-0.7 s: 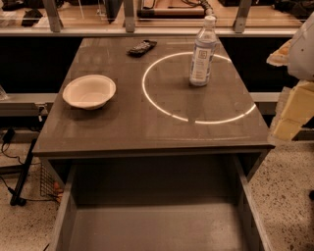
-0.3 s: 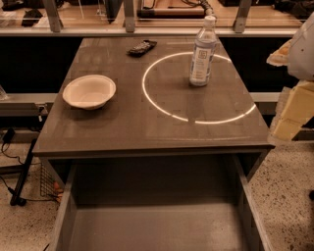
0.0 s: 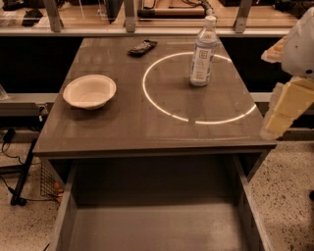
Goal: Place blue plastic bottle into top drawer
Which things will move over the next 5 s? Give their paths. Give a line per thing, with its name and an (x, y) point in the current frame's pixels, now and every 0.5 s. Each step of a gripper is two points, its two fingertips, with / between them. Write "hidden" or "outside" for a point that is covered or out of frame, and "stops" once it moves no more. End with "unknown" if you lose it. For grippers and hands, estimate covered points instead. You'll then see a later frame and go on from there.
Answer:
clear plastic bottle with blue label: (203, 53) (203, 53) (203, 53) (203, 53) (203, 53) (205, 52) (199, 62) (190, 76) (189, 96) (193, 119) (200, 145)
robot gripper: (265, 136)/(263, 57) (237, 105)/(247, 39) (212, 87)/(228, 33) (193, 75)/(210, 33) (184, 68)/(202, 33) (192, 56)/(202, 38) (191, 63)/(197, 46) (183, 79)/(190, 56) (186, 100)/(188, 71) (192, 127)/(191, 91) (198, 157)/(196, 117)

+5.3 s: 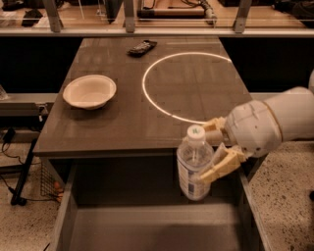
clear plastic bottle with blue label: (195, 165) (192, 183) (193, 191) (196, 194) (199, 195) (208, 192) (212, 185) (214, 187) (214, 187) (216, 185) (215, 184)
robot gripper: (193, 179)/(185, 140) (191, 197)/(183, 160) (192, 204)/(186, 170) (194, 205)/(190, 174) (195, 205)/(194, 175) (205, 202)/(204, 172) (210, 195)/(211, 170) (214, 203)/(211, 161) (219, 204)/(215, 162) (231, 197)/(231, 168) (252, 200)/(249, 166)

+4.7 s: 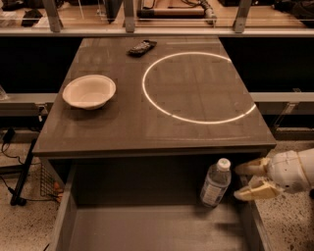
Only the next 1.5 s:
robot gripper: (235, 195)/(236, 170) (260, 202)/(256, 164) (291, 198)/(279, 155) (312, 192)/(296, 149)

